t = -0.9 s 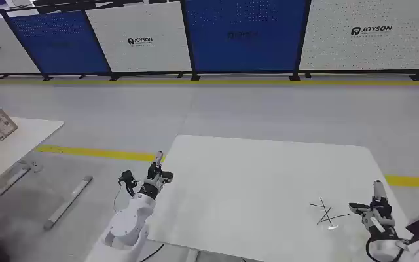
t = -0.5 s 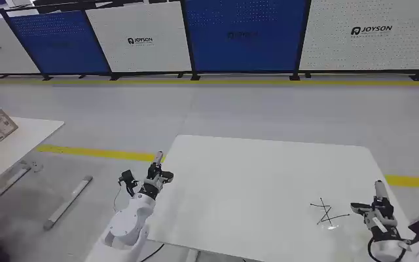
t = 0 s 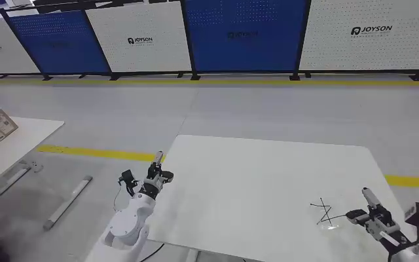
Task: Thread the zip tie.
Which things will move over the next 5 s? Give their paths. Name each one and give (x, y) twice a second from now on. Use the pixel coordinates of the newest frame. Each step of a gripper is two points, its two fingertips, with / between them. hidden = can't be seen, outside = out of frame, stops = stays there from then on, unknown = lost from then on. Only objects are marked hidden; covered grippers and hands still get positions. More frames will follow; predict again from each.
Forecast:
robot's right gripper: (365, 189)/(350, 211) (398, 193)/(373, 215) (373, 192)/(363, 221) (376, 197)/(362, 221) (376, 195)/(363, 219) (363, 200)/(358, 223) (352, 203)/(353, 218) (350, 204)/(351, 216) (347, 207)/(348, 217) (343, 210)/(345, 218) (342, 210)/(344, 217)

